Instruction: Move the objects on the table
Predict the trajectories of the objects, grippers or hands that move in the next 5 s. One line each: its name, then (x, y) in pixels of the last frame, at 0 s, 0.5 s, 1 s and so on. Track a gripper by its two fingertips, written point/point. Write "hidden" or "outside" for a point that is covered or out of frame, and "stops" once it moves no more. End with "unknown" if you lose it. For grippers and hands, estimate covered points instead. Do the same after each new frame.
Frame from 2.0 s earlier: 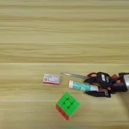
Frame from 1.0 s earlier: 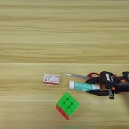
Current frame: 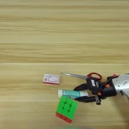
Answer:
teal and white glue stick: (73, 94) (73, 94) (73, 93) (72, 90) stops
small red cube: (114, 82) (114, 82) (114, 82) (114, 82) (114, 82) (114, 82) (114, 81) (111, 78) (108, 69) (96, 60) (80, 57)
black robot gripper: (74, 90)/(74, 99) (74, 80)/(75, 95) (78, 65)/(78, 86) (96, 54)/(91, 73) (113, 58)/(107, 75) (113, 70)/(110, 86) (114, 73)/(110, 87) (114, 74)/(109, 84) (111, 65)/(106, 74) (98, 56)/(93, 65) (83, 54)/(78, 62)

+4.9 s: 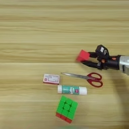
small red cube: (83, 56) (69, 60) (65, 63) (64, 64) (63, 65) stops
black robot gripper: (86, 53)/(80, 61) (71, 57)/(66, 65) (67, 60)/(63, 68) (66, 54)/(62, 66) (69, 42)/(61, 57) (83, 30)/(74, 49) (96, 48)/(88, 65) (97, 61)/(92, 77) (95, 68)/(91, 86) (94, 70)/(90, 87) (92, 71)/(89, 86)

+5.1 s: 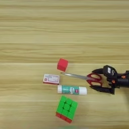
red-handled scissors: (84, 79) (83, 79) (84, 79) (84, 79) (84, 80) (87, 81) (90, 83) (94, 85) (95, 85) stops
black robot gripper: (92, 72)/(89, 86) (92, 72)/(89, 86) (92, 73)/(90, 86) (92, 73)/(90, 86) (93, 76)/(92, 86) (94, 78)/(94, 86) (95, 78)/(95, 86) (96, 79)/(96, 86) (91, 73)/(89, 82) (81, 64)/(77, 74) (71, 54)/(64, 67)

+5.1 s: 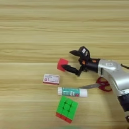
small red cube: (63, 65) (63, 65) (63, 64) (65, 61) (68, 60) (75, 65) (76, 69) (76, 70) stops
black robot gripper: (70, 52)/(61, 66) (67, 56)/(59, 67) (65, 58)/(58, 67) (66, 56)/(59, 64) (69, 56)/(62, 63) (75, 60)/(69, 68) (77, 65)/(71, 73) (75, 58)/(68, 69) (72, 52)/(66, 70) (65, 66)/(67, 93) (58, 85)/(67, 113)

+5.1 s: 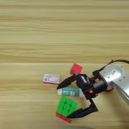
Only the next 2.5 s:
teal and white glue stick: (73, 92) (73, 92) (73, 92) (73, 92) (73, 89) (73, 87)
green-topped Rubik's cube: (67, 109) (66, 110) (66, 110) (65, 108) (59, 97) (55, 88)
black robot gripper: (57, 89)/(67, 117) (57, 93)/(67, 119) (57, 96)/(68, 121) (56, 97)/(66, 119) (52, 86)/(59, 105) (50, 76)/(53, 94)

